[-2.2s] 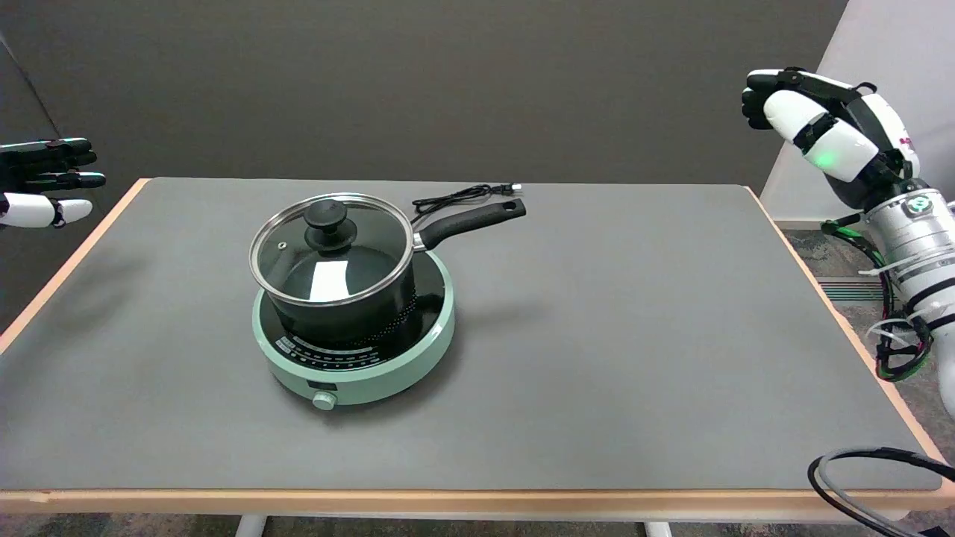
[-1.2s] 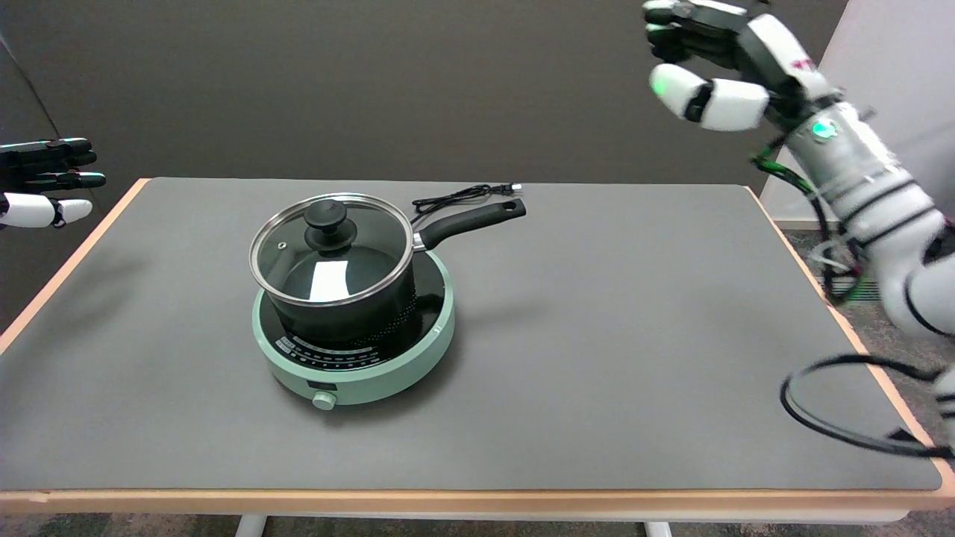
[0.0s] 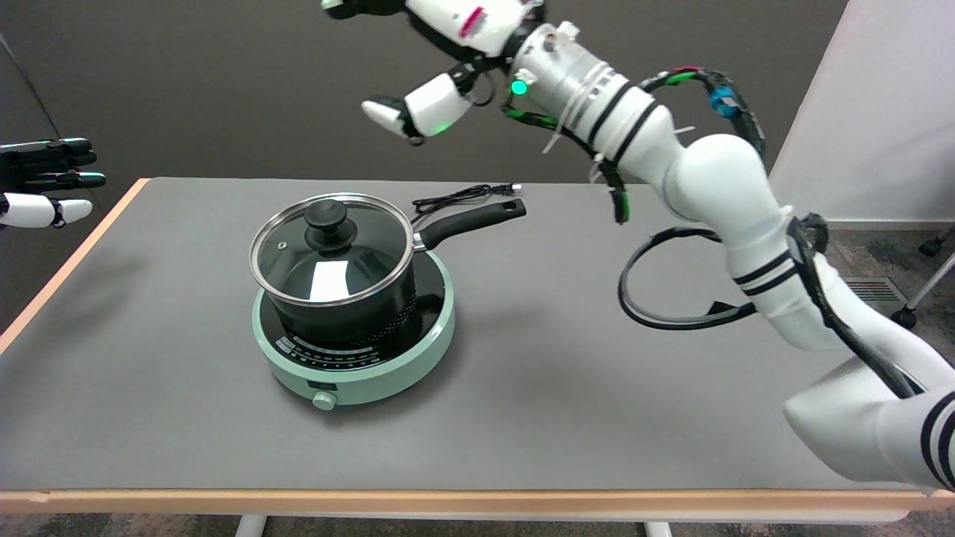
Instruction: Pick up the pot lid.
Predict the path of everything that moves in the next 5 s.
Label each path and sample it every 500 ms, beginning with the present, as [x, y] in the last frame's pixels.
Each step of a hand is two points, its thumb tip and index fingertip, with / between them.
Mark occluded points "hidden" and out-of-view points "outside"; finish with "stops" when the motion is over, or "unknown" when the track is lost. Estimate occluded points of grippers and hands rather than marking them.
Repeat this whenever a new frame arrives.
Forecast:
right robot hand: [364, 106]/[324, 9] [298, 155]/[244, 67] [278, 203]/[212, 131] [292, 232]/[222, 174] [310, 246]/[242, 195] [325, 245]/[265, 198] [335, 242]/[277, 201] [332, 254]/[266, 213] [335, 247]/[269, 212] [340, 240]/[277, 209] [342, 241]/[283, 212]

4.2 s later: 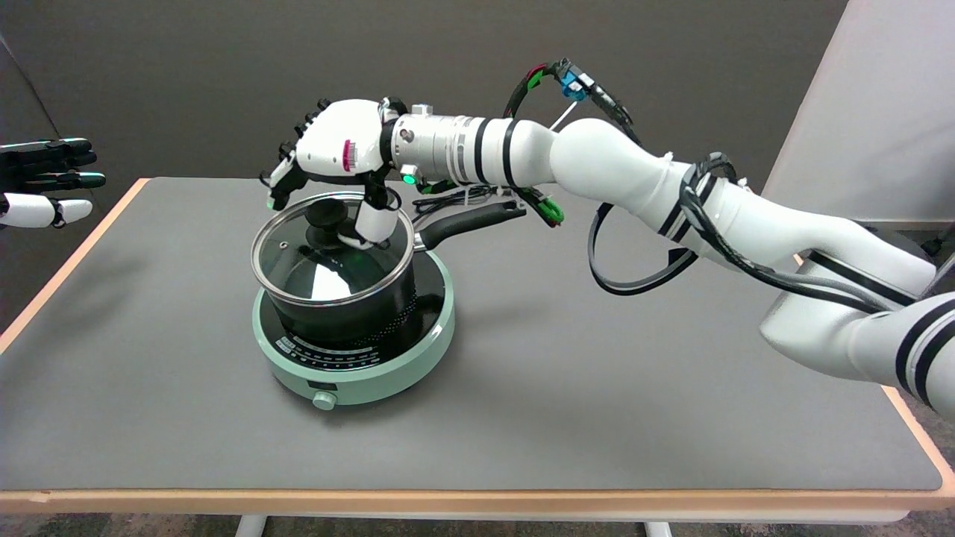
right robot hand: [339, 239]/[273, 207] [341, 240]/[279, 210] [343, 242]/[285, 213] [345, 243]/[291, 216] [343, 243]/[294, 218] [339, 243]/[295, 219] [334, 243]/[296, 220] [333, 242]/[299, 222] stops

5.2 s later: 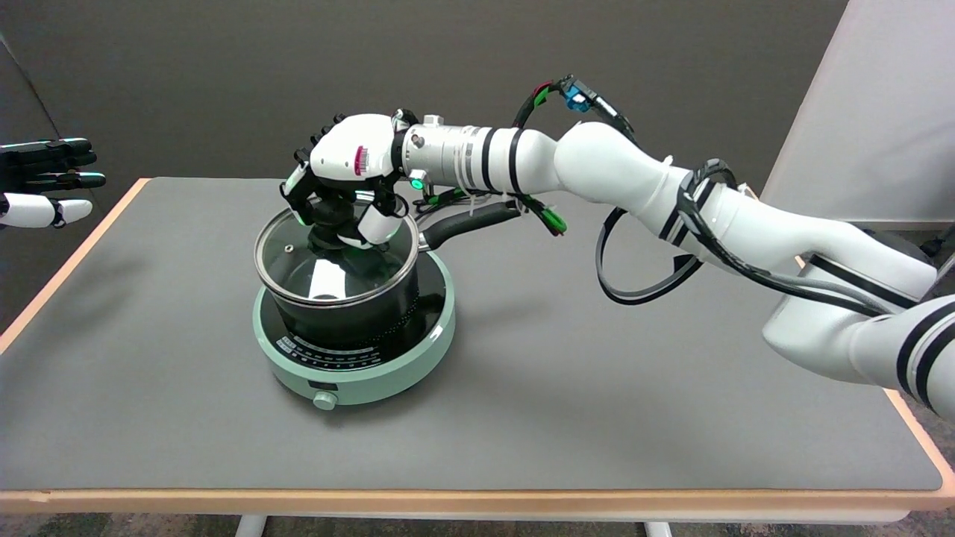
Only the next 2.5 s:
glass pot lid with black knob: [336, 249] [332, 235] [328, 221] [324, 206] [330, 161] [369, 116]
right robot hand: [339, 237]/[303, 222] [343, 222]/[304, 207] [347, 207]/[304, 193] [349, 191]/[301, 179] [363, 149]/[319, 131] [404, 109]/[366, 81]

